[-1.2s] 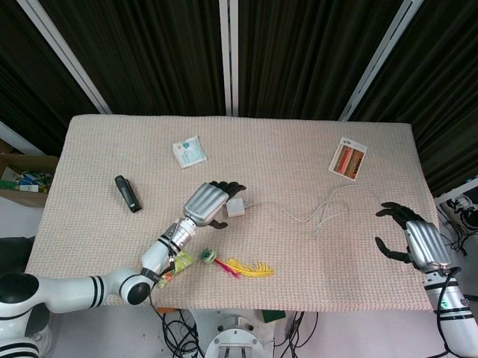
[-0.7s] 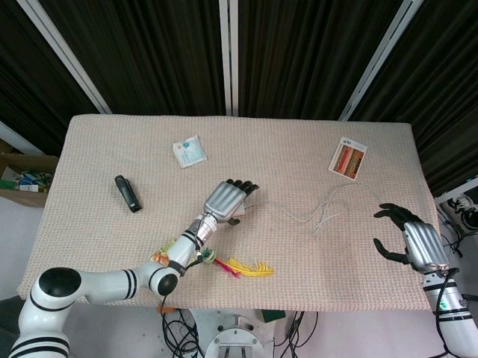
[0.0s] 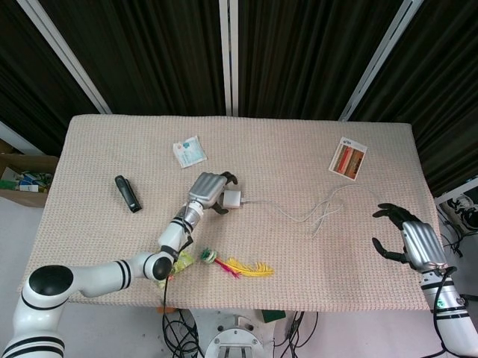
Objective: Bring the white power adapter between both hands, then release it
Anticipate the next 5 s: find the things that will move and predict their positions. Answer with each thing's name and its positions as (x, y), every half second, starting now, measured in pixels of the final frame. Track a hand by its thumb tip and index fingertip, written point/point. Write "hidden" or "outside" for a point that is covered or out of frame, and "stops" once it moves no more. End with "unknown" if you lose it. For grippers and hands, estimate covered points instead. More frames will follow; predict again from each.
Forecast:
white power adapter: (232, 199) (232, 199) (232, 198) (236, 196) (244, 196) (252, 197) (255, 198) (255, 198) (252, 196) (230, 189) (209, 176)
white USB cable: (318, 207) (318, 207) (318, 207) (320, 207) (323, 207) (327, 207) (328, 207) (328, 207) (328, 208) (328, 210) (324, 212)
left robot hand: (228, 211)/(236, 183) (230, 210)/(234, 185) (233, 208)/(231, 187) (239, 206)/(235, 186) (247, 207)/(242, 186) (254, 209)/(250, 186) (257, 210)/(253, 187) (258, 210)/(254, 187) (254, 208)/(250, 185) (231, 200)/(229, 179) (186, 190)/(190, 162)
right robot hand: (373, 239)/(373, 216) (375, 239)/(374, 216) (377, 239)/(377, 216) (359, 229)/(358, 205) (320, 216)/(318, 193) (277, 207)/(277, 188) (269, 204)/(270, 191) (268, 202)/(268, 194) (272, 202)/(272, 193) (281, 198)/(282, 190) (298, 193)/(300, 161)

